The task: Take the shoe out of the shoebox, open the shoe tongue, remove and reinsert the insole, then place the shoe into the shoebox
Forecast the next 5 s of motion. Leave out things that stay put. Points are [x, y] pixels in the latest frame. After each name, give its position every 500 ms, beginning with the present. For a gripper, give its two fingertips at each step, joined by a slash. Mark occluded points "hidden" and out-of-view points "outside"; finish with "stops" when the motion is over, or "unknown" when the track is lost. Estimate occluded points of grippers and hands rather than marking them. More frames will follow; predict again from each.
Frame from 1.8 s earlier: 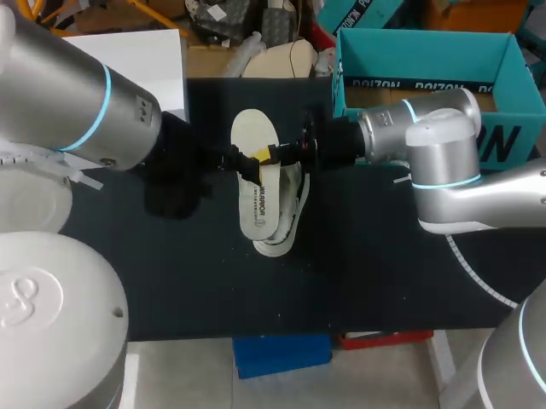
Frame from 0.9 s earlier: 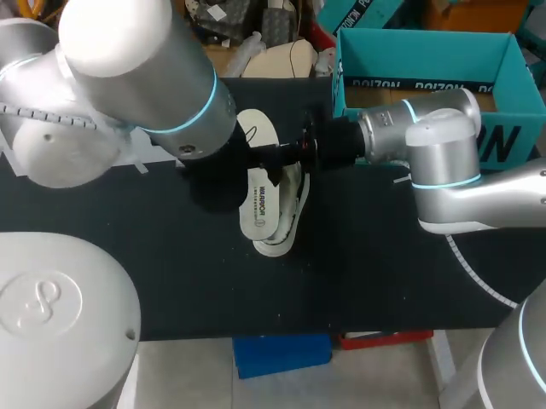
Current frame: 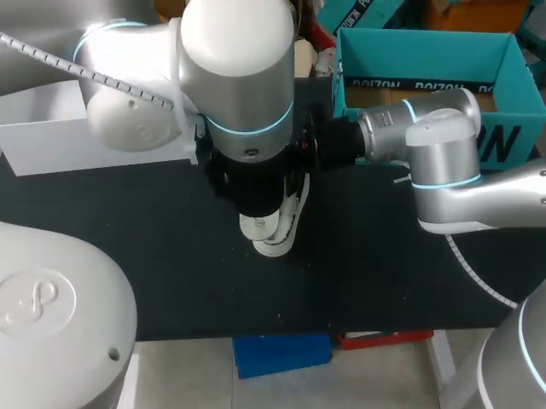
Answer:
robot's left gripper: [287, 195]/[236, 199] [286, 169]/[235, 173] [271, 139]/[223, 145] [261, 113]/[214, 120] [265, 117]/[218, 125] [272, 160]/[222, 168] [272, 191]/[221, 200] [268, 194]/[219, 206] [242, 202]/[197, 215] [233, 198]/[198, 217] [227, 191]/[208, 217]

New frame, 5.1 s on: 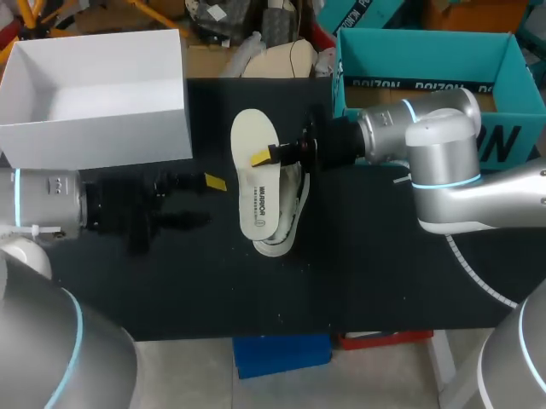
white insole: [257, 174] [257, 174] [257, 174] [257, 174] [257, 173] [257, 175] [250, 194] [241, 207] [240, 222] [242, 245] [248, 248]
robot's left gripper: [225, 189]/[211, 216] [222, 191]/[225, 215] [231, 188]/[233, 209] [247, 184]/[248, 201] [255, 184]/[255, 189] [259, 185]/[259, 187] [251, 201]/[251, 202] [239, 218]/[238, 219] [239, 227]/[238, 229] [238, 250]/[237, 252] [241, 258]/[239, 260]
robot's right gripper: [249, 163]/[249, 164] [249, 163]/[249, 164] [249, 163]/[249, 164] [249, 163]/[249, 164] [249, 163]/[249, 164] [250, 161]/[250, 164] [265, 160]/[274, 177] [293, 161]/[308, 180] [298, 167]/[316, 183] [326, 188]/[352, 206] [350, 201]/[378, 219]

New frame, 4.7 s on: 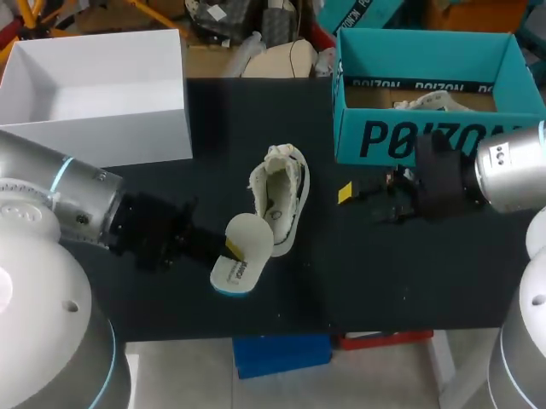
white insole: [243, 254] [251, 243] [260, 233] [268, 221] [276, 212] [277, 211] [277, 209] [276, 204] [279, 193] [281, 198] [280, 202]
robot's left gripper: [241, 256]/[240, 258] [243, 254]/[242, 256] [254, 242]/[253, 243] [264, 228]/[262, 229] [276, 218]/[275, 220] [283, 212]/[274, 221] [276, 220]/[268, 227] [269, 220]/[267, 222] [273, 203]/[271, 205] [275, 214]/[273, 215] [283, 215]/[276, 218]
robot's right gripper: [337, 197]/[365, 215] [355, 200]/[383, 218] stops

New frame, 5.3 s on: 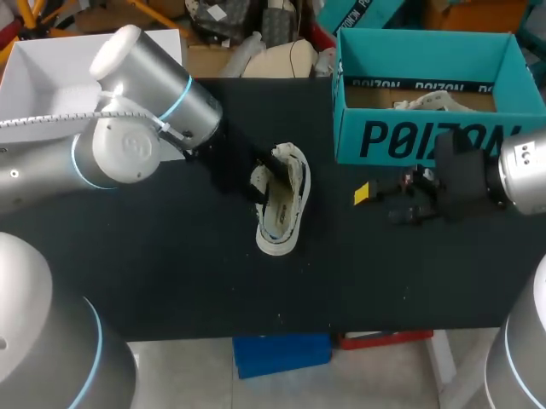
robot's left gripper: [290, 195]/[271, 205] [278, 205]/[277, 205] [269, 216]/[269, 216] [271, 229]/[271, 229] [283, 223]/[283, 223] [279, 167]/[279, 167] [273, 150]/[273, 150] [282, 164]/[282, 164] [275, 178]/[275, 178] [275, 176]/[275, 176] [257, 172]/[254, 175]

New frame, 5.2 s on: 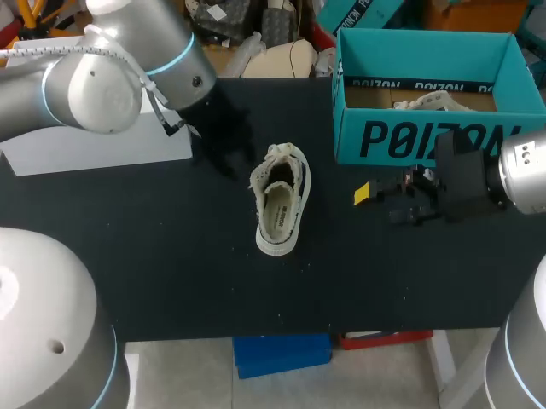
robot's left gripper: [253, 167]/[242, 178] [258, 157]/[229, 189] [239, 154]/[221, 191] [206, 154]/[199, 192] stops
robot's right gripper: [356, 200]/[384, 218] [356, 200]/[384, 218] [356, 200]/[384, 218] [356, 200]/[384, 218] [356, 200]/[384, 218] [356, 200]/[384, 218] [361, 203]/[391, 218] [344, 190]/[386, 202] [330, 184]/[375, 190] [312, 175]/[355, 172] [297, 172]/[322, 169]

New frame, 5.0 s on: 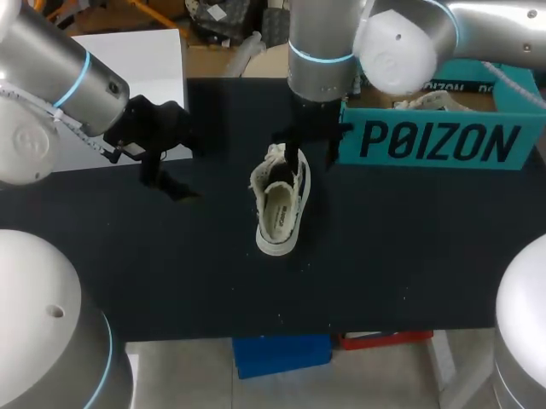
white insole: [279, 204] [279, 204] [280, 205] [282, 205] [288, 200] [311, 171] [334, 142] [352, 119] hidden hidden hidden
black and white canvas shoe: [281, 199] [281, 199] [281, 199] [282, 199] [287, 193] [308, 163] [330, 133] [354, 107] [391, 97] [435, 50] [441, 32]
robot's right gripper: [297, 172]/[322, 169] [289, 189]/[310, 188] [296, 201]/[314, 200] [299, 207]/[309, 207] [304, 204]/[305, 204] [328, 183]/[330, 182] [363, 118]/[364, 117] [364, 101]/[365, 100] [397, 87]/[397, 86] [440, 39]/[440, 38] [445, 22]/[445, 21]

